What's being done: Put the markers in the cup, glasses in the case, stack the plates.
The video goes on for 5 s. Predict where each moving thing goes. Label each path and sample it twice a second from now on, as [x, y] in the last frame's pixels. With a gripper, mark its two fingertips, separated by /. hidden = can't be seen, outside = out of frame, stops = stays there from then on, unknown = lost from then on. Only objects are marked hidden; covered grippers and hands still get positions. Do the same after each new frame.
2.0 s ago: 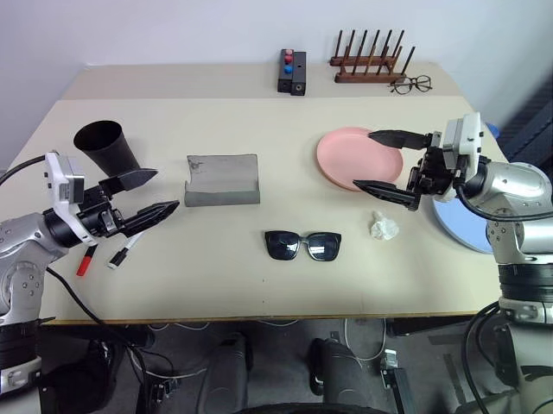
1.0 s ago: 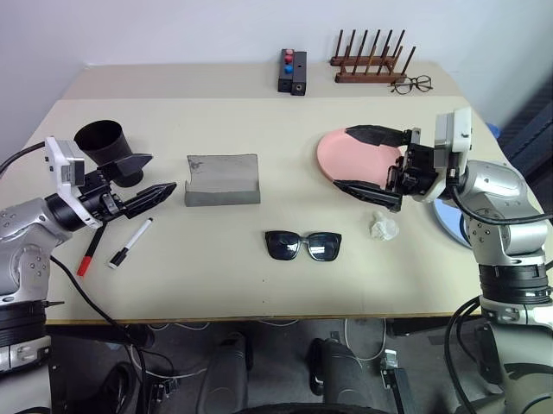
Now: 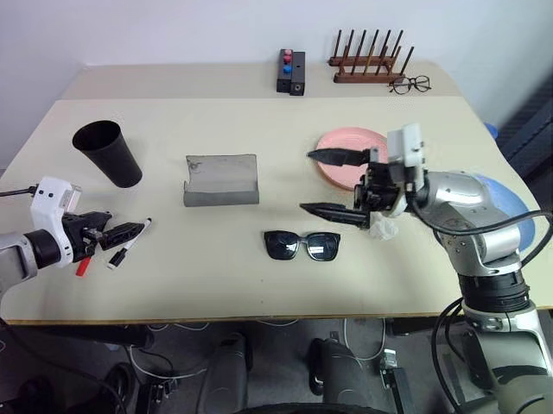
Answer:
white marker with black cap: [130, 243] [130, 243] [135, 245] [138, 190] [133, 236] [135, 261] [137, 260] [137, 260] [133, 236] [97, 138] [63, 66]
left gripper: [112, 215]/[144, 225] [115, 241]/[147, 251] [135, 246]/[143, 250] [137, 192]/[143, 195] [131, 237]/[140, 240] [125, 254]/[151, 264] [131, 234]/[157, 245] [149, 236]/[158, 241] [142, 212]/[148, 216] [91, 110]/[98, 113] [44, 37]/[53, 39]
right gripper: [307, 154]/[299, 205] [296, 190]/[289, 231] [301, 191]/[291, 230] [303, 190]/[295, 228] [305, 189]/[297, 227] [306, 190]/[298, 228] [308, 190]/[299, 228] [308, 190]/[298, 228] [309, 188]/[298, 226] [311, 184]/[299, 222] [311, 180]/[299, 218]

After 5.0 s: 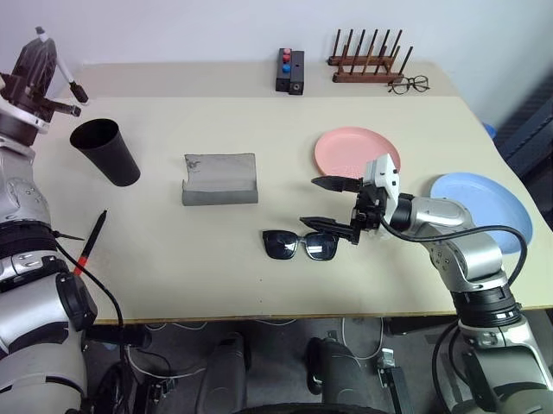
white marker with black cap: [63, 66] [60, 87] [64, 107] [91, 135] [115, 157] [109, 160] stops
black marker with red cap: [92, 243] [92, 243] [92, 243] [92, 243] [92, 243] [84, 247] [83, 248] [83, 248] [83, 248] [83, 252] [83, 219]
left gripper: [44, 37]/[53, 39] [39, 62]/[47, 62] [35, 78]/[47, 78] [29, 78]/[60, 78] [30, 74]/[76, 75] [53, 178]/[90, 176] [67, 210]/[102, 214] [85, 210]/[117, 228] [86, 208]/[111, 224] [93, 223]/[98, 229] [79, 191]/[86, 193]
right gripper: [311, 180]/[299, 218] [315, 164]/[300, 198] [319, 145]/[300, 179] [322, 135]/[301, 171] [325, 127]/[302, 166] [320, 133]/[299, 173] [317, 136]/[298, 175] [317, 139]/[297, 177] [317, 139]/[297, 178] [320, 139]/[299, 177] [317, 156]/[302, 195]

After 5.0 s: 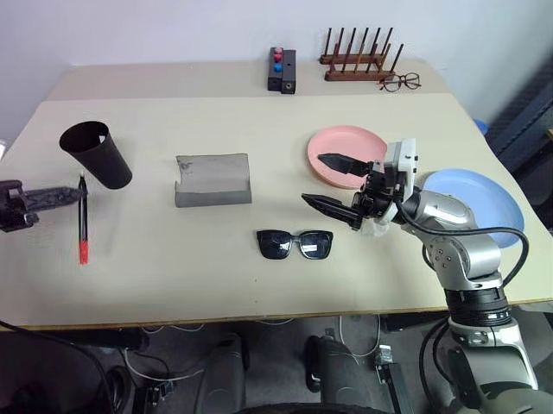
black marker with red cap: [83, 219] [62, 111] [53, 54] [54, 85] [58, 116] hidden [95, 140] [96, 139] [97, 139] stops
gray glasses case: [213, 181] [213, 181] [213, 181] [213, 181] [213, 181] [213, 181] [212, 183] [210, 186] [209, 189] [204, 222] [208, 261]
left gripper: [79, 191]/[86, 193] [46, 83]/[53, 84] [30, 28]/[38, 28] [32, 63]/[40, 62] [43, 88]/[60, 89] [109, 89]/[132, 102] [171, 132]/[188, 151] [190, 164]/[202, 178] [210, 196]/[217, 204] [208, 235]/[214, 246] [212, 277]/[216, 295]
right gripper: [317, 156]/[302, 195] [319, 140]/[302, 178] [322, 131]/[303, 168] [325, 133]/[306, 170] [327, 134]/[307, 172] [327, 136]/[307, 174] [335, 149]/[318, 189] [349, 154]/[331, 193] [362, 159]/[343, 197] stops

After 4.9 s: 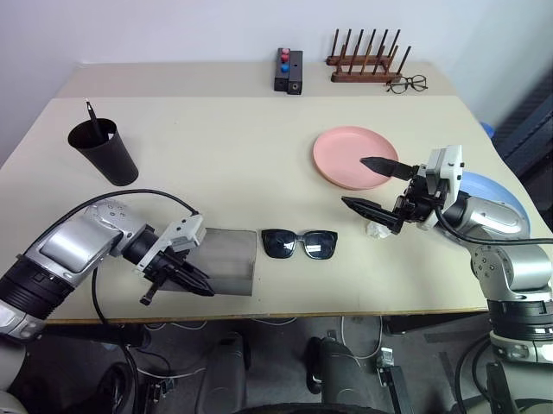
black marker with red cap: [100, 137] [100, 137] [100, 137] [102, 136] [109, 135] [111, 134] [111, 134] [111, 134] [111, 134] hidden [111, 134]
black sunglasses: [300, 244] [300, 244] [300, 244] [300, 244] [304, 244] [309, 245] [311, 237] [307, 202] [272, 180] [223, 193] [200, 234]
left gripper: [210, 279]/[215, 295] [219, 268]/[217, 297] [242, 229]/[235, 266] [288, 204]/[281, 238] [302, 223]/[293, 252] [309, 234]/[304, 250] [311, 229]/[311, 236] [306, 196]/[306, 203] [272, 173]/[273, 181] [224, 186]/[226, 193] [202, 226]/[204, 233]
right gripper: [359, 160]/[341, 198] [360, 161]/[341, 198] [360, 161]/[341, 198] [375, 185]/[361, 225] [382, 193]/[366, 233] [384, 190]/[366, 230] [386, 187]/[366, 228] [385, 184]/[365, 224] [381, 182]/[362, 222] [377, 179]/[360, 220] [360, 184]/[347, 232]

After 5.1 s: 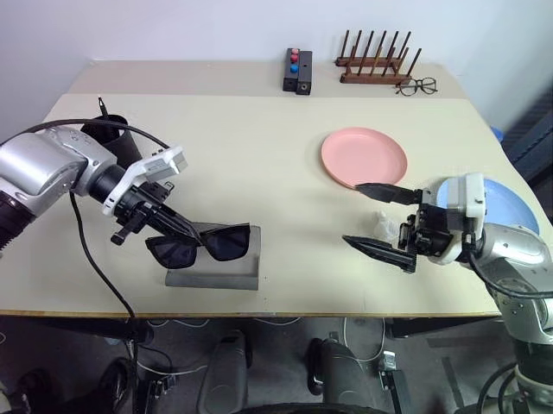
black sunglasses: [199, 246] [214, 251] [219, 252] [219, 260] [218, 267] stops
left gripper: [201, 237]/[203, 245] [215, 243]/[216, 251] [221, 245]/[221, 253] [220, 254]/[221, 262] [219, 262]/[221, 271] [221, 265]/[219, 279] [232, 254]/[218, 282] [230, 250]/[215, 280] [227, 246]/[212, 277] [227, 238]/[214, 267] [229, 228]/[221, 247]

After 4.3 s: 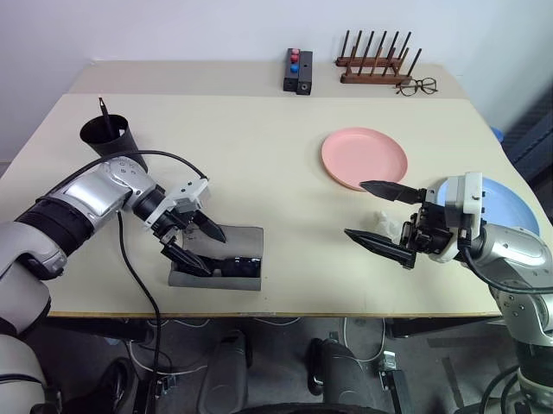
gray glasses case: [218, 257] [218, 257] [218, 257] [217, 258] [214, 265] [213, 270] stops
left gripper: [226, 242]/[212, 275] [228, 232]/[218, 255] [229, 222]/[225, 234] [229, 217]/[229, 222] [223, 240]/[223, 245] [223, 248]/[222, 253] [226, 223]/[224, 235] [229, 183]/[226, 208] [232, 157]/[227, 191] stops
right gripper: [359, 184]/[344, 229] [362, 185]/[347, 230] [365, 186]/[350, 231] [367, 186]/[352, 231] [367, 185]/[352, 230] [367, 184]/[352, 228] [374, 190]/[356, 229] [385, 202]/[362, 232] [394, 201]/[368, 226] [443, 211]/[413, 230] [453, 213]/[440, 222]

